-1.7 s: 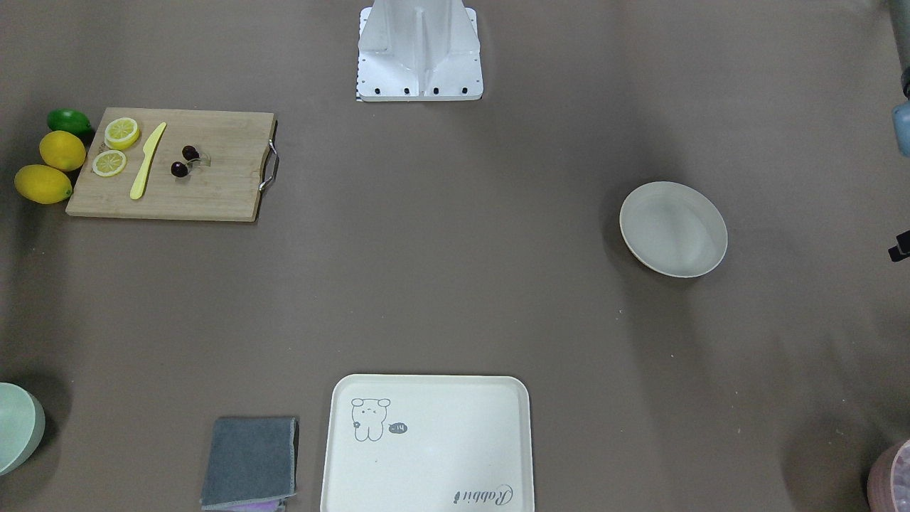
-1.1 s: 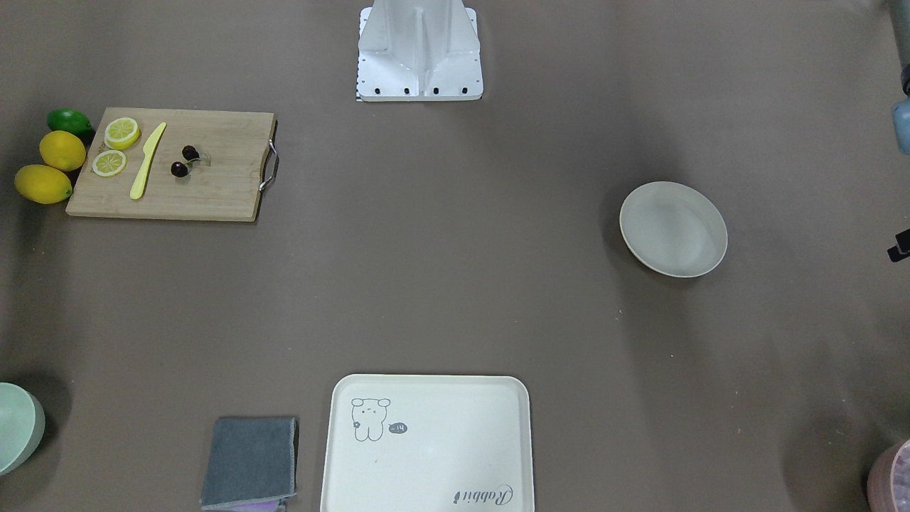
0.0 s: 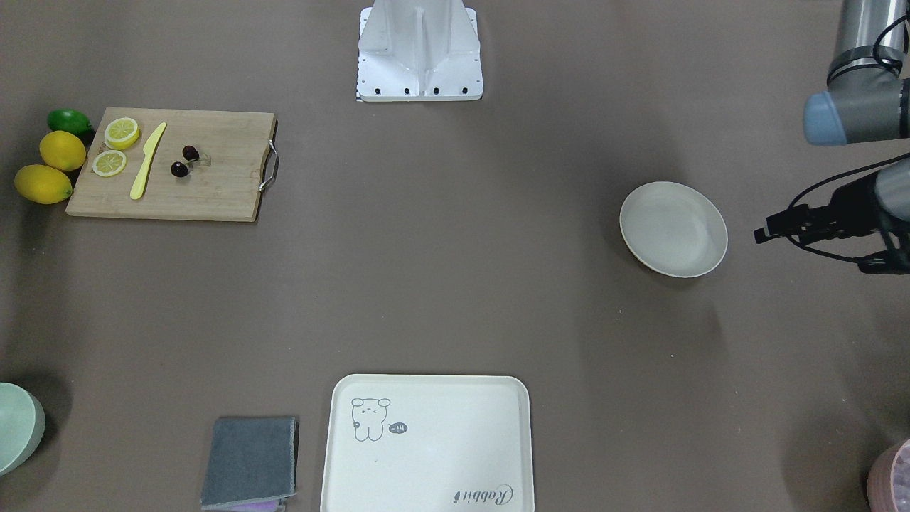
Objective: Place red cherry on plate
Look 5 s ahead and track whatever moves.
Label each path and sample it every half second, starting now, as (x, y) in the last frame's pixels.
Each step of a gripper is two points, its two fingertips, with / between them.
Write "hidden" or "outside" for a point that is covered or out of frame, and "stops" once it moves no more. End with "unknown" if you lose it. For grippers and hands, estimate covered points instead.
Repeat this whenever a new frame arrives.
round white plate: (674, 229) (674, 229) (674, 229) (674, 229) (665, 230) (653, 238) (578, 247) (493, 254) (445, 256) (424, 254) (404, 252)
robot's left gripper: (802, 241)/(761, 238) (743, 232)/(703, 228) (740, 228)/(704, 224) (734, 227)/(704, 225) (708, 226)/(705, 225) (702, 229)/(699, 229) (657, 253)/(655, 253) (547, 242)/(544, 242) (469, 227)/(467, 227) (450, 226)/(444, 228) (533, 242)/(498, 251)

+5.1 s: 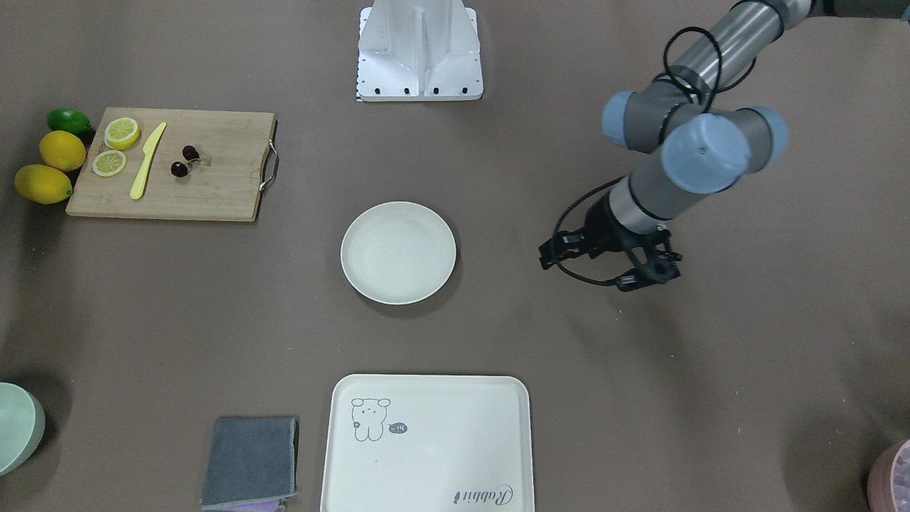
robot's left gripper: (587, 253)/(544, 262) (779, 278)/(730, 278) (885, 258)/(832, 250) (908, 249)/(856, 241) (907, 247)/(855, 240) (905, 246)/(853, 240) (903, 246)/(851, 240) stops
robot's right gripper: outside outside outside outside (101, 224)/(45, 223) (185, 165)/(132, 158) (178, 127)/(125, 120) (189, 155)/(141, 150) (199, 164)/(153, 159) (206, 167)/(161, 162) (205, 169)/(185, 167)

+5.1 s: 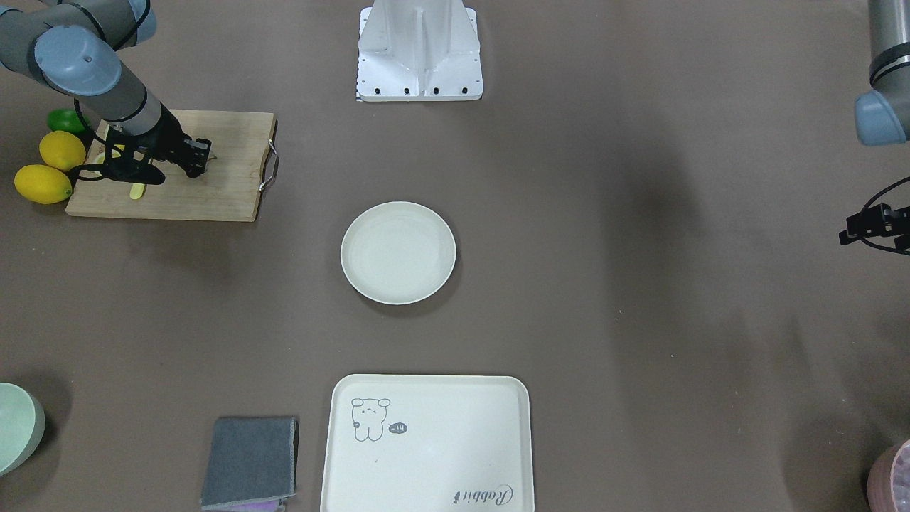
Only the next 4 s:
pair of dark red cherries: (196, 164) (226, 175) (282, 204) (342, 237) (389, 261) (401, 262) stops
robot's right gripper: (203, 168)/(192, 167) (229, 178)/(218, 176) (278, 200)/(266, 198) (348, 249)/(335, 246) (397, 261)/(386, 259) (406, 258)/(371, 249) (308, 258)/(256, 248) (146, 274)/(83, 272) outside

